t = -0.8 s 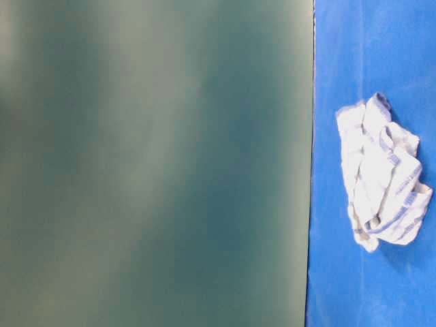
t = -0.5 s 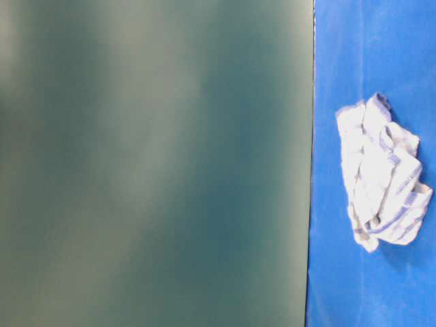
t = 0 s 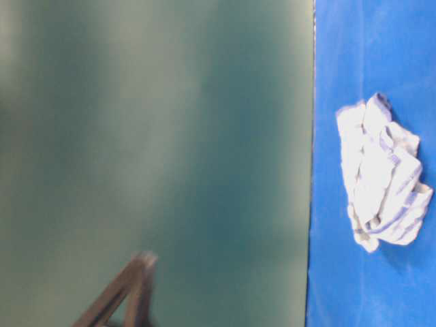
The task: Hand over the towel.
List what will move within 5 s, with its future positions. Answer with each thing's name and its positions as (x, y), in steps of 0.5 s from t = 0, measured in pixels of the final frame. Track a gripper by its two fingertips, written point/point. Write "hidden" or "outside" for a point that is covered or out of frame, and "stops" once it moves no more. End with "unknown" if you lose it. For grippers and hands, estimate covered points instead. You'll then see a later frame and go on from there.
white towel with blue stripes: (382, 176) (382, 176) (383, 173) (297, 183) (211, 193) (136, 210) (115, 221) (117, 223) (118, 232) (119, 246) (120, 254)
left gripper: (153, 255)/(144, 255) (318, 160)/(313, 164) (382, 140)/(371, 158) (276, 160)/(271, 175) (169, 181)/(170, 192) (81, 204)/(87, 213) (59, 216)/(66, 224) (61, 215)/(68, 223) (59, 216)/(67, 224) (56, 217)/(64, 225) (53, 218)/(63, 228)
right gripper: outside outside outside outside outside outside outside (119, 177)/(135, 168) (127, 197)/(140, 188) (140, 231)/(149, 221) (149, 252)/(154, 242)

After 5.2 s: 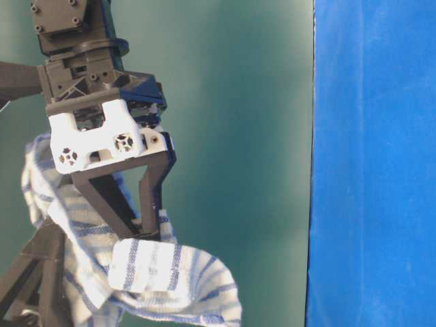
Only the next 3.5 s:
white towel with blue stripes: (121, 255) (136, 255) (329, 205) (405, 202) (405, 202) (391, 198) (397, 194) (404, 190)
left gripper: (52, 219)/(64, 230) (36, 263)/(63, 259) (43, 284)/(8, 303) (46, 283)/(12, 301) (49, 283)/(15, 300) (52, 283)/(19, 300) (54, 295)/(32, 305) (56, 306)/(45, 311)
right gripper: (150, 252)/(155, 243) (145, 242)/(151, 232) (331, 187)/(326, 179) (435, 184)/(435, 176) (435, 187)/(435, 174) (357, 169)/(349, 158) (243, 120)/(242, 111) (129, 71)/(135, 64)

